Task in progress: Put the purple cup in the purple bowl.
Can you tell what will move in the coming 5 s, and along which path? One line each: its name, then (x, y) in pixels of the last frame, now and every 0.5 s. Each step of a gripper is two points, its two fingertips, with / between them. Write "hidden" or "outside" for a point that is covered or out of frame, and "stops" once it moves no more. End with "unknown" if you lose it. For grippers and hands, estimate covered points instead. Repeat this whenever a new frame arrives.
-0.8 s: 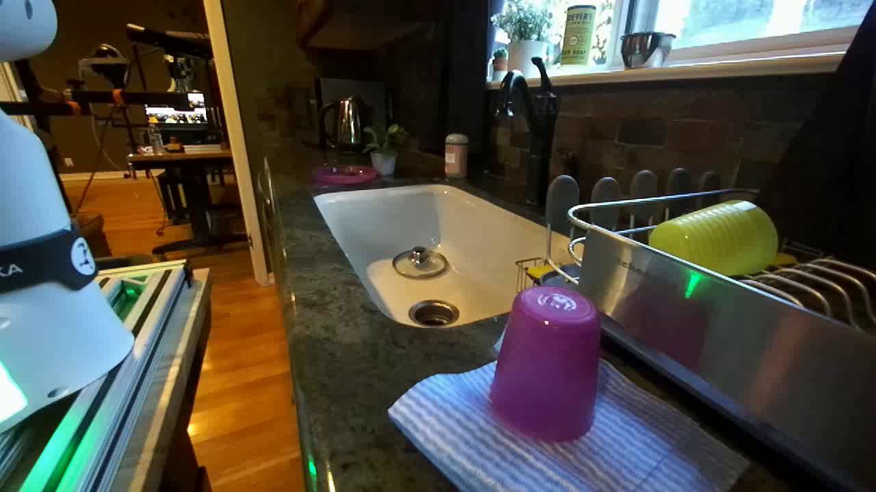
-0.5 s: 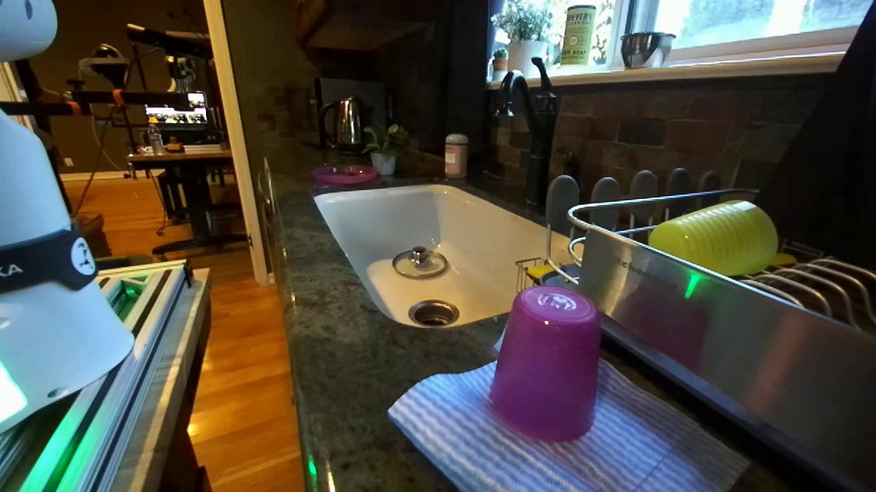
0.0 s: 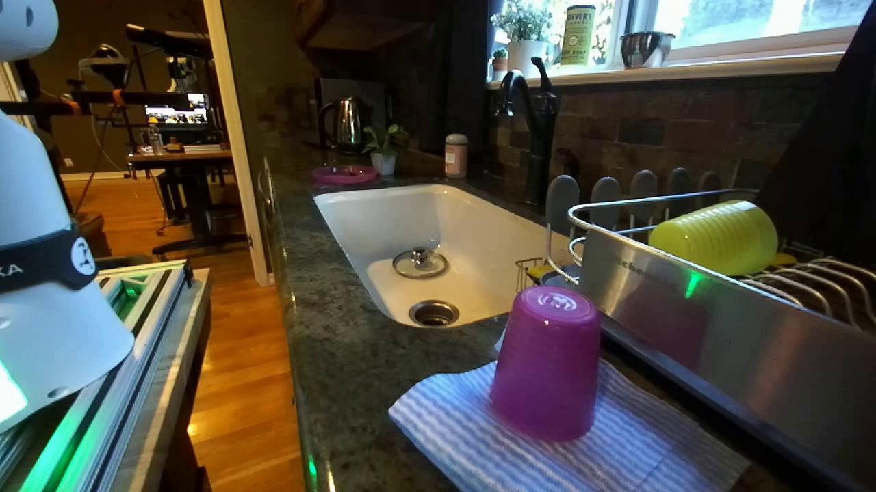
purple cup: (546, 365) (546, 365) (546, 365) (546, 365) (546, 365) (541, 358) (492, 279) (422, 165) (375, 93) (376, 77) (365, 92)
gripper: outside (412, 38)/(398, 66) (522, 83)/(448, 99) (549, 295)/(457, 233) (595, 347)/(495, 282) (579, 338)/(512, 296) (588, 318)/(520, 282) (467, 147)/(411, 126) (398, 52)/(349, 46) (399, 54)/(351, 49) (386, 74)/(349, 71)

